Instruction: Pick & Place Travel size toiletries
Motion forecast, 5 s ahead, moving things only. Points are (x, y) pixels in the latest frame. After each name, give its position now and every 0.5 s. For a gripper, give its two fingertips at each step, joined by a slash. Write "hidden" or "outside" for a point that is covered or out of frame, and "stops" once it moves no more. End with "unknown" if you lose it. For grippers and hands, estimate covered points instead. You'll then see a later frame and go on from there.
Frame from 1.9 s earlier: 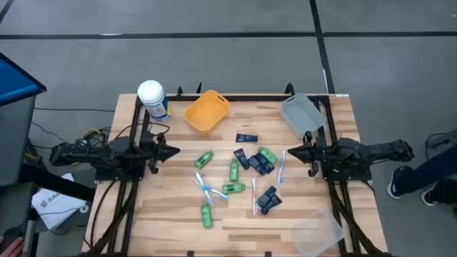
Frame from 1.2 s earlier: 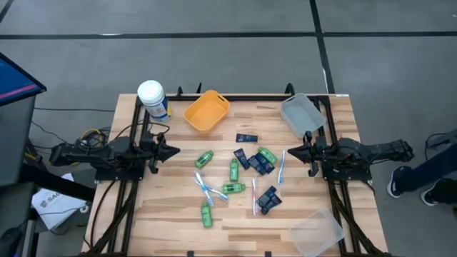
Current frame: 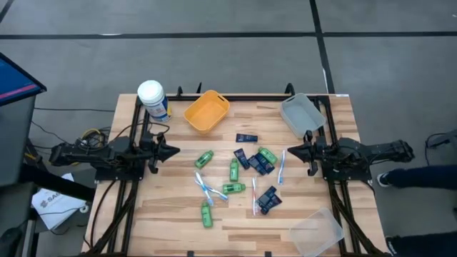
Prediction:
small green bottle: (204, 159) (204, 159) (204, 159) (204, 159) (204, 159) (205, 159) (206, 158) (204, 140) (201, 119) (202, 117) (204, 121)
robot's left gripper: (180, 150)/(180, 150) (169, 139)/(169, 139) (172, 128)/(172, 128) (209, 153)/(210, 158) (208, 151)/(213, 159) (206, 155)/(210, 163) (207, 158)/(210, 163) (210, 140)/(214, 145) (196, 101)/(202, 105) (203, 114)/(208, 119) (204, 113)/(210, 118)

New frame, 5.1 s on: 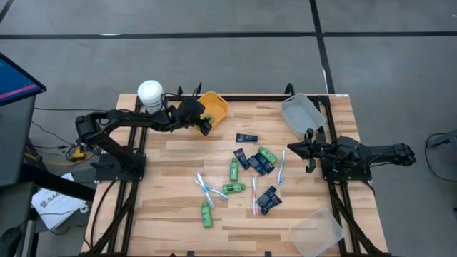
small green bottle: (206, 215) (206, 215) (206, 215) (206, 215) (206, 215) (206, 215) (204, 215) (203, 208) (202, 170) (202, 132) (202, 103)
robot's left gripper: (204, 113)/(210, 119) (215, 110)/(220, 120) (207, 181)/(199, 194) (217, 209)/(206, 219) (215, 222)/(204, 230) (214, 221)/(203, 229) (210, 218)/(199, 225) (209, 219)/(202, 223) (220, 199)/(216, 206) (218, 121)/(222, 129) (204, 100)/(210, 105)

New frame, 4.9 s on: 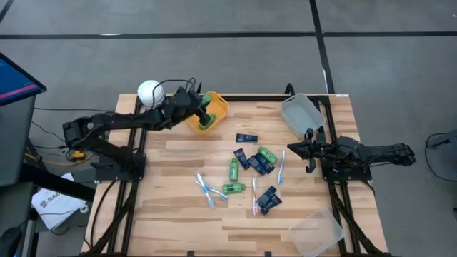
small green bottle: (202, 102) (202, 107) (202, 112) (202, 116) hidden (202, 116) stops
small green bottle: (234, 170) (234, 170) (234, 170) (234, 170) (234, 170) (234, 170) (234, 170) (234, 170) (234, 169) (233, 153) (217, 108)
robot's left gripper: (204, 97)/(210, 103) (206, 108)/(211, 114) (206, 109)/(211, 115) (209, 103)/(217, 112) (228, 122)/(234, 134) (240, 146)/(249, 157) (232, 158)/(242, 167) (229, 165)/(238, 173) (227, 165)/(234, 171) (229, 156)/(234, 160) (212, 100)/(218, 104)

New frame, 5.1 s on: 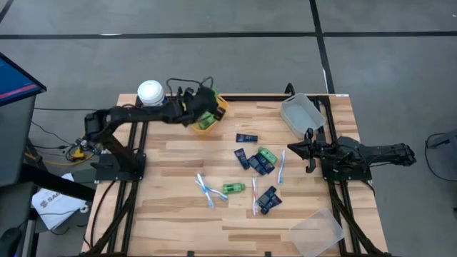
small green bottle: (213, 98) hidden hidden hidden (214, 109) stops
small green bottle: (233, 188) (233, 188) (233, 188) (233, 188) (233, 188) (233, 189) (233, 189) (232, 184) (225, 145) (216, 112) (215, 112)
robot's left gripper: (209, 96)/(215, 100) (208, 109)/(214, 112) (210, 110)/(217, 115) (220, 110)/(228, 120) (236, 155)/(237, 170) (239, 180)/(240, 194) (235, 183)/(238, 196) (234, 184)/(235, 191) (234, 145)/(236, 153) (213, 101)/(218, 107) (214, 110)/(218, 115)

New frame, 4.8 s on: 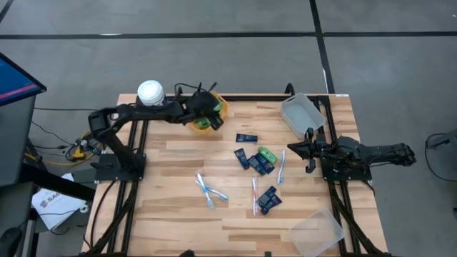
small green bottle: (268, 155) (268, 155) (268, 155) (268, 155) (268, 155) (268, 155) (268, 155) (267, 154) (257, 141) (242, 126) (232, 126)
robot's left gripper: (214, 106)/(219, 111) (213, 112)/(218, 117) (214, 108)/(222, 117) (217, 98)/(225, 109) (202, 88)/(210, 99) (186, 85)/(195, 97) (177, 87)/(185, 98) (176, 89)/(184, 100) (182, 97)/(189, 108) (206, 109)/(208, 118) (217, 115)/(218, 124)
robot's right gripper: (287, 145)/(287, 145) (287, 145)/(287, 145) (287, 145)/(287, 145) (289, 139)/(289, 139) (280, 136)/(280, 136) (271, 158)/(276, 149) (269, 161)/(275, 152) (270, 159)/(274, 153) (262, 149)/(266, 145) (241, 131)/(244, 126) (223, 130)/(226, 125)

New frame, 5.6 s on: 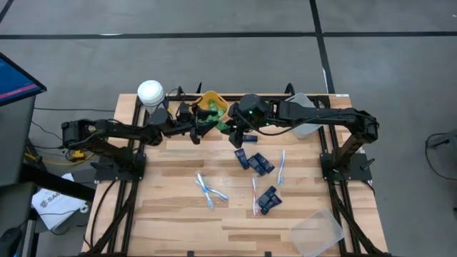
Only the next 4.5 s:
small green bottle: (220, 125) (220, 124) (217, 115) (201, 107) (189, 102) (190, 104) (191, 112) stops
robot's left gripper: (218, 112)/(218, 121) (218, 115)/(218, 120) (216, 109)/(217, 115) (203, 99)/(207, 103) (195, 96)/(200, 100) (196, 98)/(201, 102) (194, 102)/(200, 107) (196, 101)/(204, 109) (180, 109)/(186, 113) (181, 113)/(181, 113)
robot's right gripper: (222, 131)/(224, 125) (222, 131)/(224, 125) (226, 129)/(229, 120) (234, 127)/(237, 119) (235, 127)/(237, 120) (234, 127)/(237, 120) (234, 127)/(237, 119) (237, 129)/(240, 121) (242, 131)/(246, 122) (242, 131)/(246, 122)

